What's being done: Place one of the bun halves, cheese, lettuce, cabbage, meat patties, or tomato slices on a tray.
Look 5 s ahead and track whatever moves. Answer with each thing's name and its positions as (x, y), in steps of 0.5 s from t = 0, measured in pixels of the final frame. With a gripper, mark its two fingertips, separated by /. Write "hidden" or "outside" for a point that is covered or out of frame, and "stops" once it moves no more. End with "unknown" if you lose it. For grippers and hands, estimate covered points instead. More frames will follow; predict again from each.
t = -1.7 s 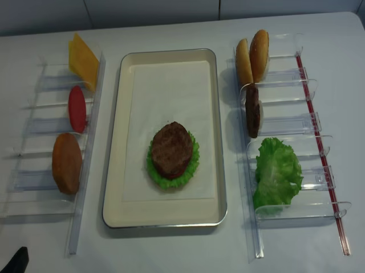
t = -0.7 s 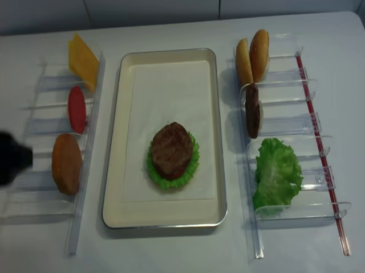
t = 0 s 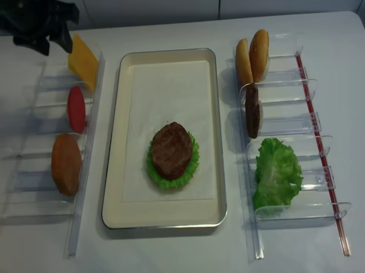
orange cheese slice: (85, 63) (85, 63) (85, 63) (85, 63) (85, 63) (90, 49) (95, 35) (112, 51) (145, 102) (168, 120) (178, 128)
left gripper: (70, 52)/(47, 55) (78, 51)/(56, 53) (85, 49)/(64, 52) (87, 51)/(69, 53) (87, 60)/(70, 60) (88, 44)/(78, 43) (90, 29)/(86, 26) (105, 46)/(104, 42) (136, 103)/(136, 99) (160, 122)/(161, 118) (170, 130)/(171, 127)

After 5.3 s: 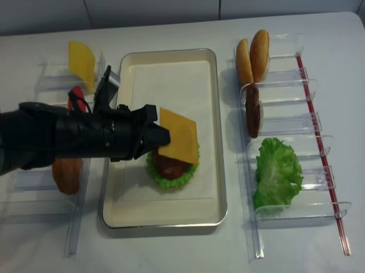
orange cheese slice: (179, 136) (174, 142) (173, 142) stops
left gripper: (168, 139)/(169, 135) (162, 147)/(164, 144) (161, 148)/(163, 144) (160, 149)/(162, 146) (160, 151)/(164, 146) (160, 152)/(167, 144) (160, 152)/(168, 143) (160, 153)/(168, 145) (156, 156)/(165, 147) (131, 151)/(146, 146) (107, 157)/(122, 148)

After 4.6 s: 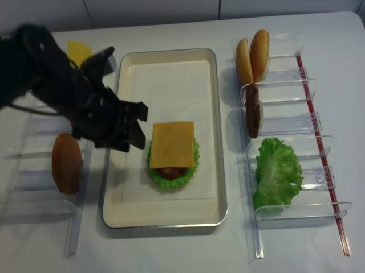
left gripper: (128, 151)/(143, 146) (104, 157)/(119, 149) (81, 164)/(96, 151) (55, 210)/(62, 187) (36, 258)/(25, 235) (29, 258)/(8, 249) (30, 255)/(9, 246) (18, 248)/(15, 246) stops

